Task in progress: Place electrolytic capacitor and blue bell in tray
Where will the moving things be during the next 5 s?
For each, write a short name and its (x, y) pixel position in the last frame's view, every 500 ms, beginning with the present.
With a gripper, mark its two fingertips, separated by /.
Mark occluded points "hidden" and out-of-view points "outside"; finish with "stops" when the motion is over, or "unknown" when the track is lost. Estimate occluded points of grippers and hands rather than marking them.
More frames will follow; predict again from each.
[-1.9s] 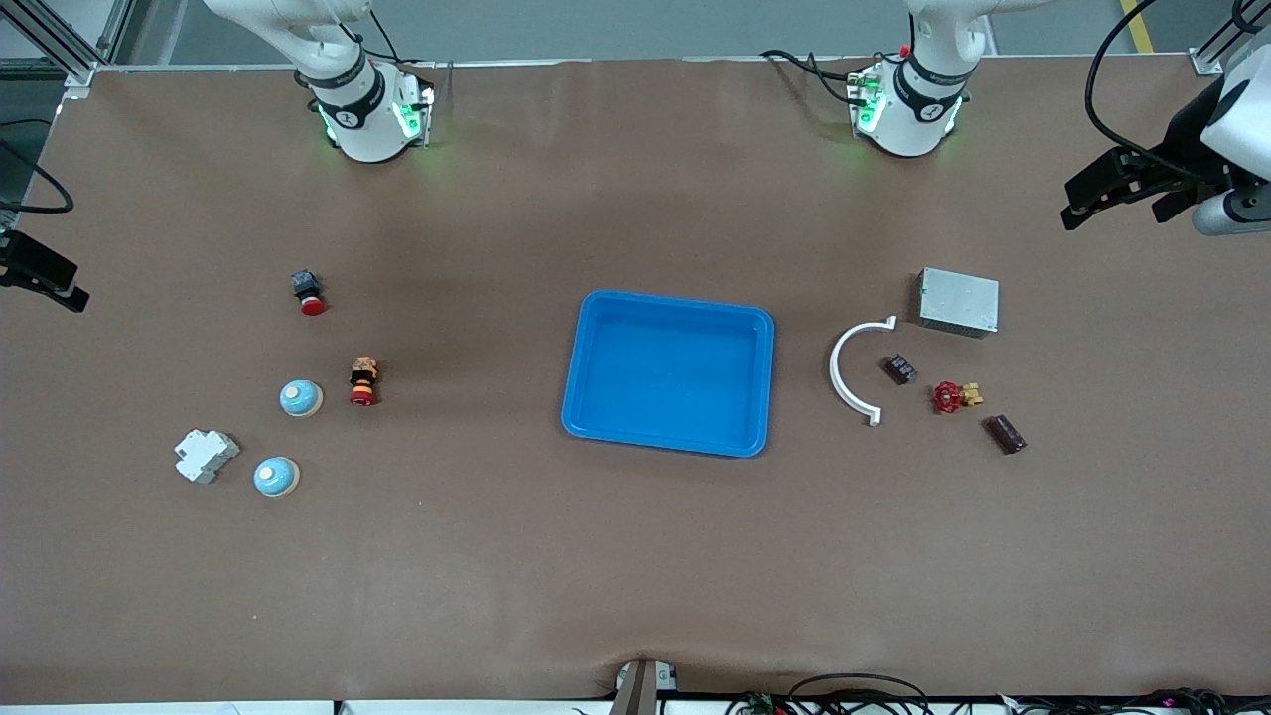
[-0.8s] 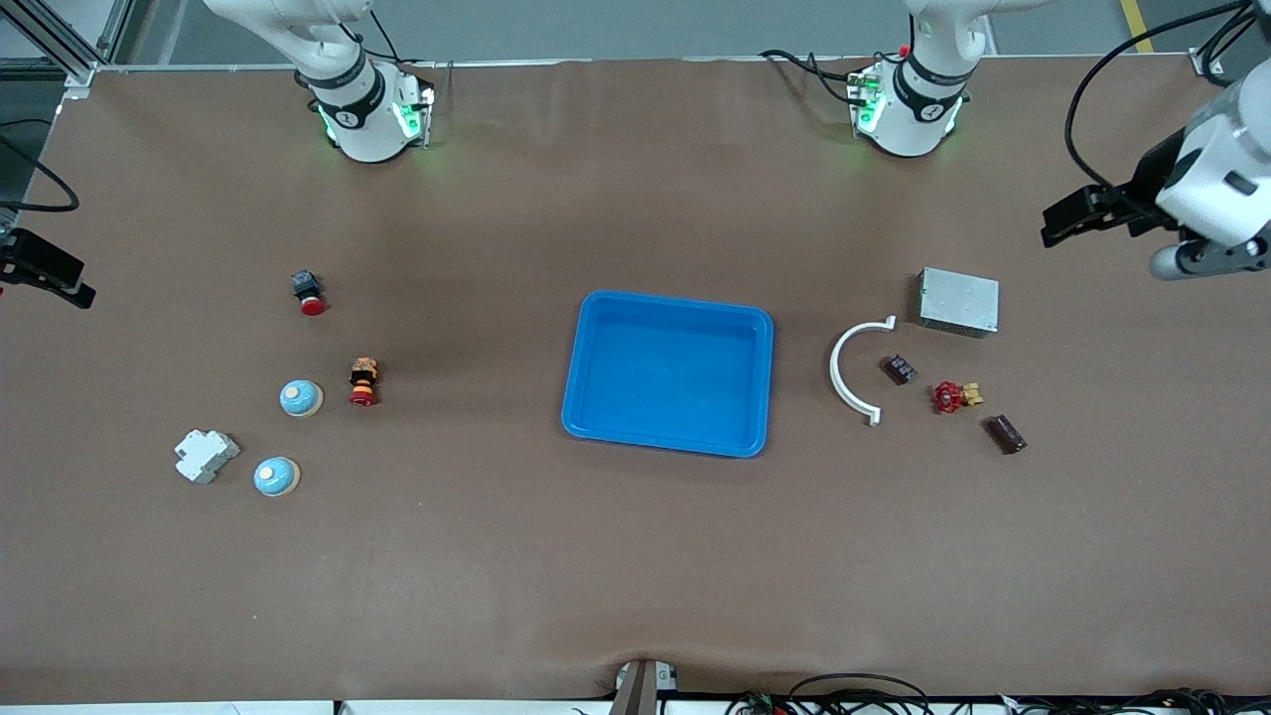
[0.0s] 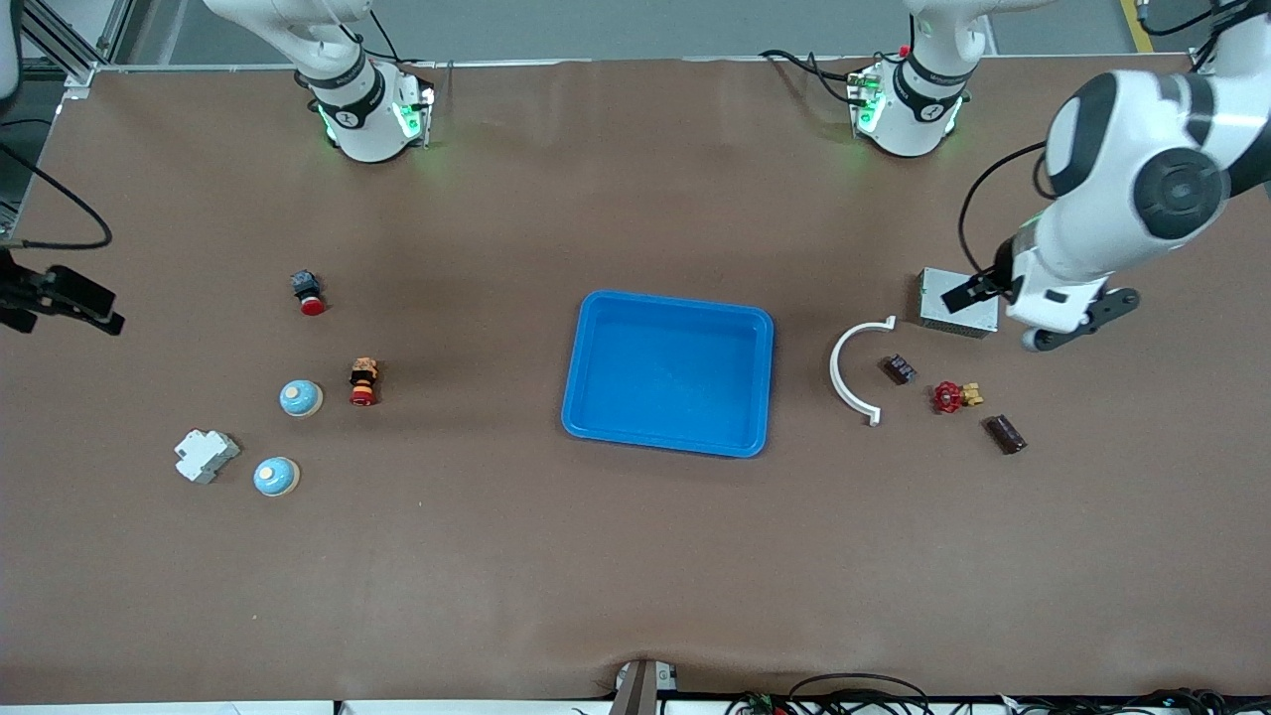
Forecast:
blue bell: (276, 477) (276, 477) (276, 477) (276, 477) (276, 477) (276, 477) (276, 477) (280, 475) (350, 453) (441, 410) (532, 366)
small black capacitor: (900, 369) (900, 369) (900, 369) (900, 369) (900, 369) (897, 369) (885, 369) (794, 347) (746, 340) (740, 347) (736, 354)
robot's left gripper: (954, 302)/(1011, 273) (919, 330)/(962, 295) (898, 364)/(933, 326) (897, 380)/(927, 349) (892, 386)/(914, 361) (899, 384)/(911, 372) (884, 379)/(896, 366) (797, 356)/(809, 341) (751, 338)/(764, 324) (725, 353)/(736, 339) (731, 369)/(747, 347)
robot's right gripper: (37, 325)/(118, 327) (110, 395)/(180, 397) (159, 440)/(219, 444) (199, 461)/(252, 468) (231, 474)/(281, 480) (246, 473)/(295, 479) (252, 473)/(296, 477) (259, 475)/(293, 476) (322, 448)/(357, 456) (467, 373)/(501, 390) (543, 337)/(574, 358)

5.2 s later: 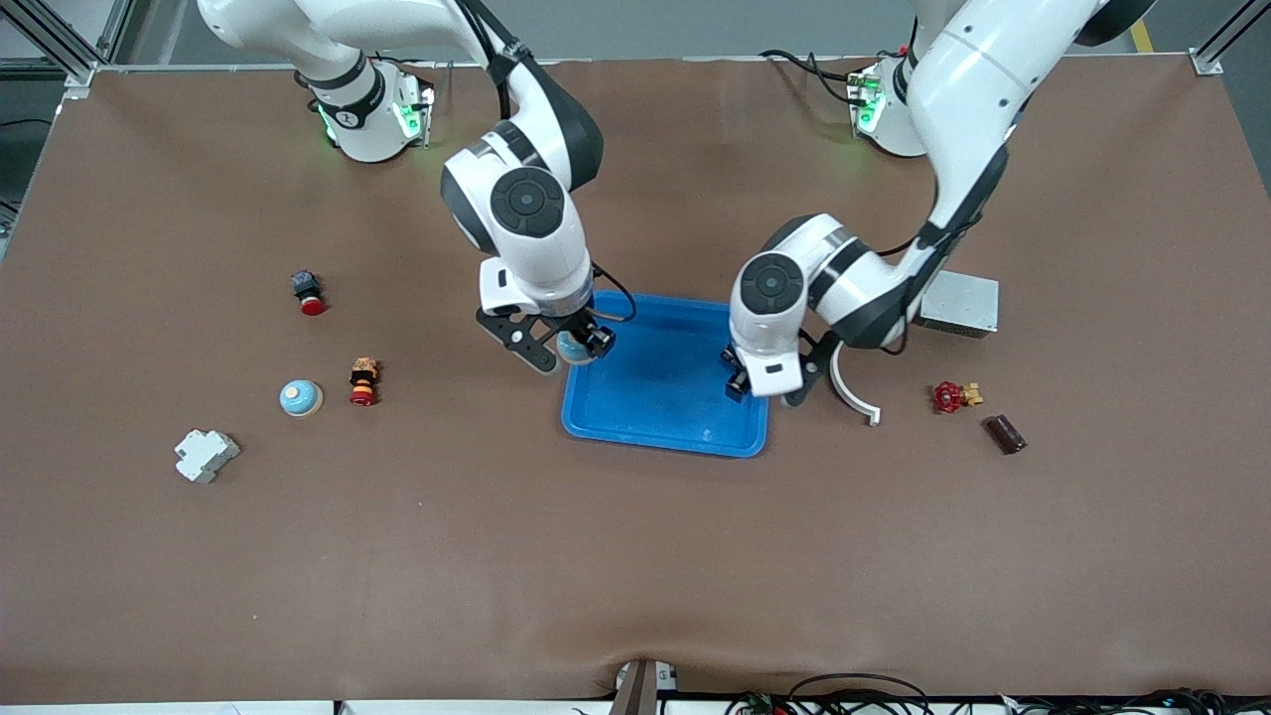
blue bell: (576, 346) (608, 348) (622, 352) (635, 346) (642, 340) stops
dark brown capacitor: (1007, 433) (1007, 433) (1007, 433) (1007, 433) (1007, 433) (1007, 433) (1003, 434) (984, 433) (919, 416) (798, 393) (726, 395)
robot's left gripper: (741, 387)/(765, 350) (839, 401)/(876, 357) (944, 410)/(990, 373) (981, 424)/(1025, 394) (994, 438)/(1037, 412) (994, 440)/(1027, 419) (995, 444)/(1009, 436) (986, 441)/(1001, 432) (927, 424)/(940, 412) (794, 397)/(805, 383) (735, 392)/(743, 377)
robot's right gripper: (561, 329)/(591, 350) (601, 336)/(626, 358) (610, 340)/(634, 362) (625, 331)/(648, 353) (632, 323)/(654, 345) (631, 322)/(656, 350) (629, 322)/(662, 357) (552, 358)/(600, 387) (366, 410)/(425, 427) (267, 410)/(325, 418) (234, 397)/(288, 403)

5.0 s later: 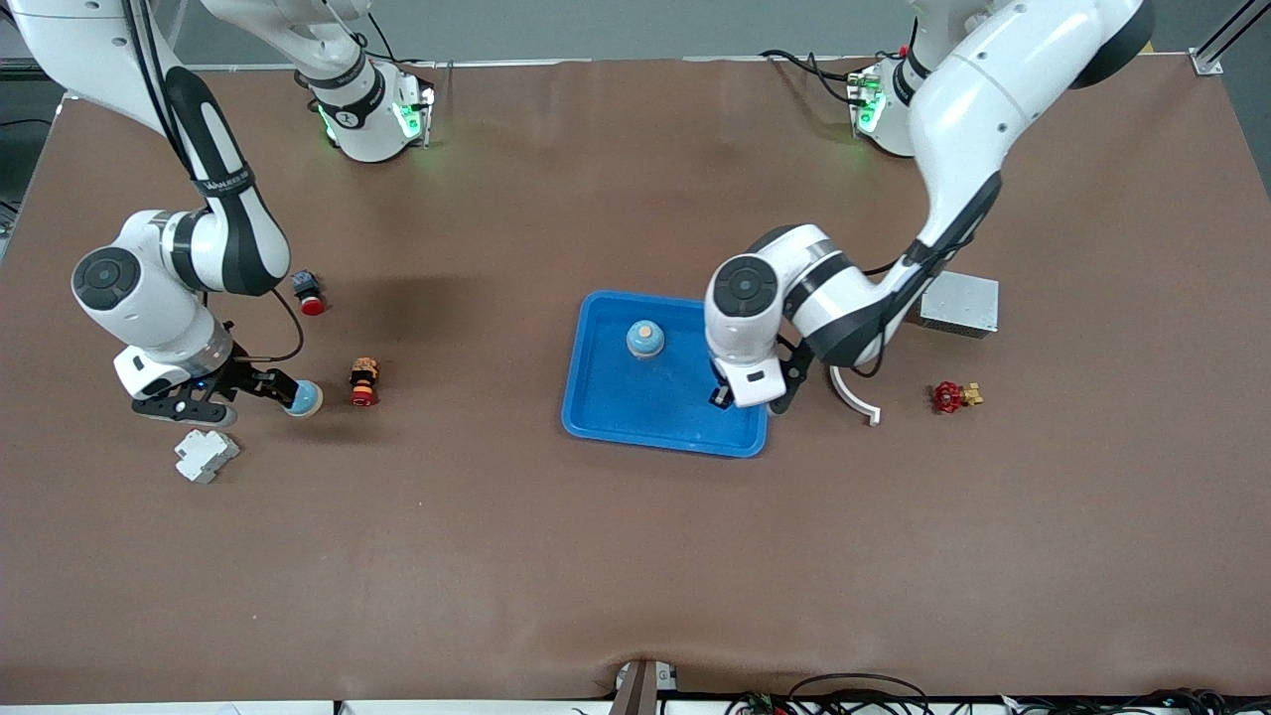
blue bell: (300, 397) (300, 397) (300, 397) (300, 397) (300, 398) (303, 399) (305, 392) (362, 376) (462, 356) (566, 362) (608, 380)
robot's left gripper: (733, 392)/(741, 377) (712, 403)/(719, 388) (725, 418)/(732, 404) (728, 447)/(747, 410) (748, 456)/(784, 415) (784, 459)/(829, 422) (864, 451)/(922, 419) (930, 421)/(997, 398) (968, 383)/(1043, 364) (1012, 370)/(1083, 349) (1072, 356)/(1149, 343)
robot's right gripper: (233, 397)/(287, 403) (248, 388)/(299, 395) (267, 386)/(316, 393) (270, 389)/(318, 396) (271, 389)/(319, 396) (286, 391)/(318, 396) (289, 385)/(321, 389) (319, 364)/(353, 373) (458, 332)/(491, 349) (571, 342)/(598, 365) (600, 366)/(623, 389)

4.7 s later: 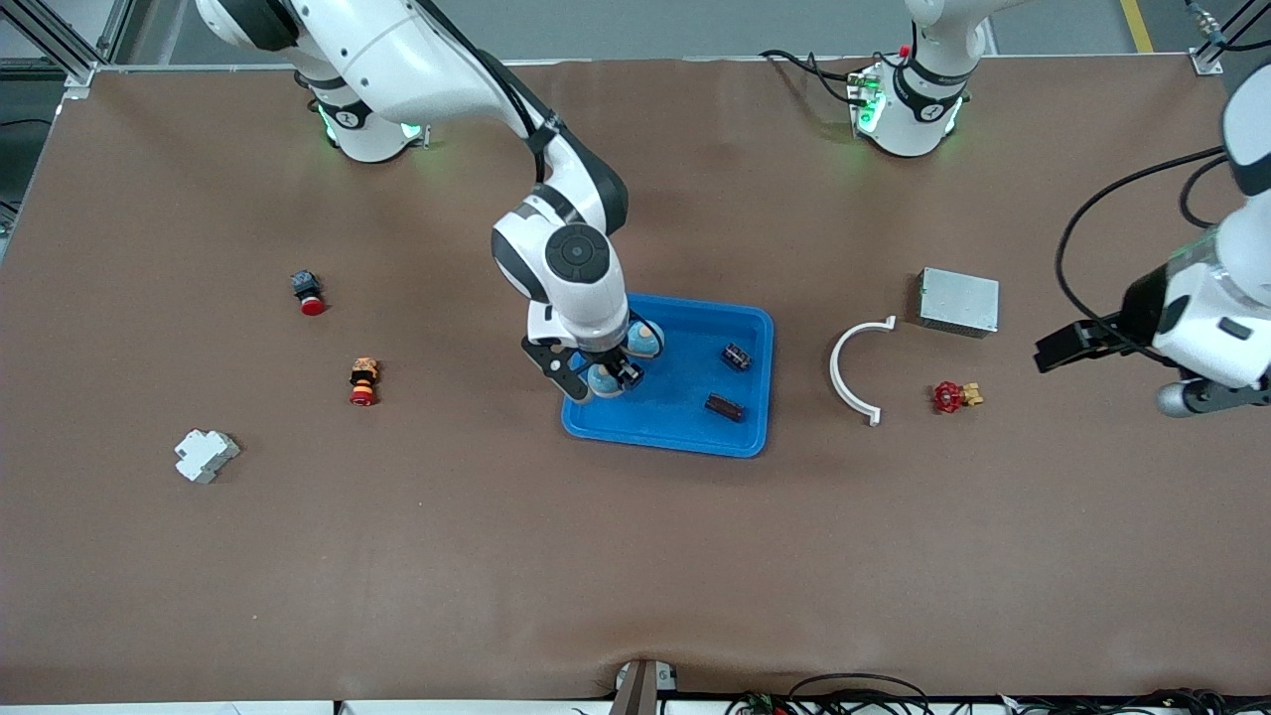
blue bell: (606, 377) (610, 383) (616, 387) (623, 392) stops
robot's left gripper: (1043, 365)/(1118, 349) (1070, 332)/(1151, 322) (1083, 300)/(1167, 290) (1099, 296)/(1186, 291) (1098, 287)/(1186, 283) (1059, 253)/(1146, 248) (1059, 236)/(1145, 230) (1079, 209)/(1166, 202) (1066, 213)/(1151, 207) stops
robot's right gripper: (597, 361)/(622, 384) (604, 366)/(626, 390) (619, 372)/(640, 396) (621, 373)/(642, 398) (624, 377)/(644, 401) (624, 376)/(646, 403) (621, 370)/(652, 408) (578, 368)/(616, 406) (406, 407)/(465, 431) (255, 435)/(324, 445) (126, 414)/(204, 418)

